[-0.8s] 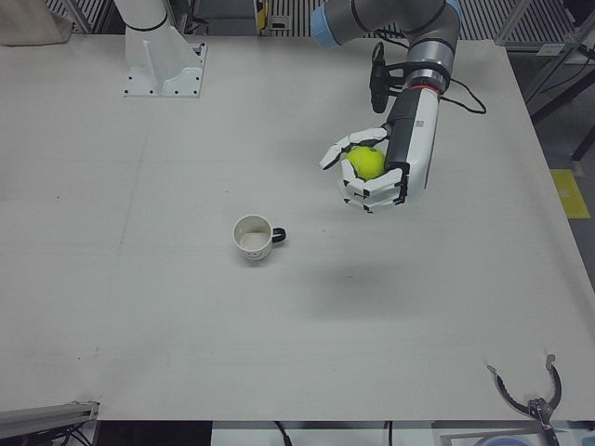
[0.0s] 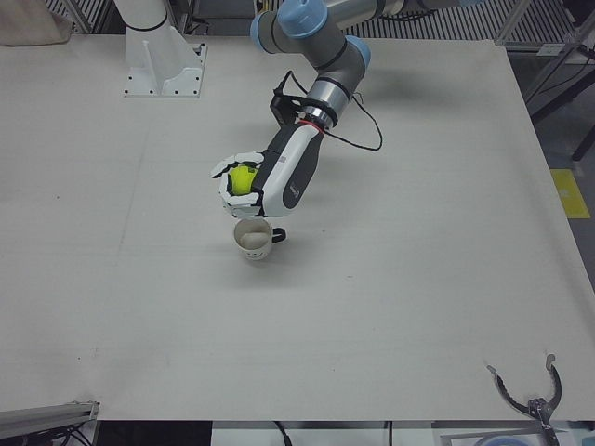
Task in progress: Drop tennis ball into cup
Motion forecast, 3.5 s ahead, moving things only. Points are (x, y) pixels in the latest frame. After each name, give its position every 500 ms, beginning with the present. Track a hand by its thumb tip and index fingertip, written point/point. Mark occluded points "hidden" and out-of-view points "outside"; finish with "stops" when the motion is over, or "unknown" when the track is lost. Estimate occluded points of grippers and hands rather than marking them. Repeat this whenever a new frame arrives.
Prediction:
yellow-green tennis ball: (244, 180) (239, 185) (235, 189) (233, 195) (240, 208) (247, 220) (252, 232) (253, 241)
white five-fingered robot hand: (214, 176)/(226, 177) (211, 179)/(222, 181) (209, 183)/(219, 186) (207, 186)/(216, 194) (213, 189)/(216, 216) (218, 192)/(216, 238) (223, 194)/(220, 253) (228, 195)/(227, 256)

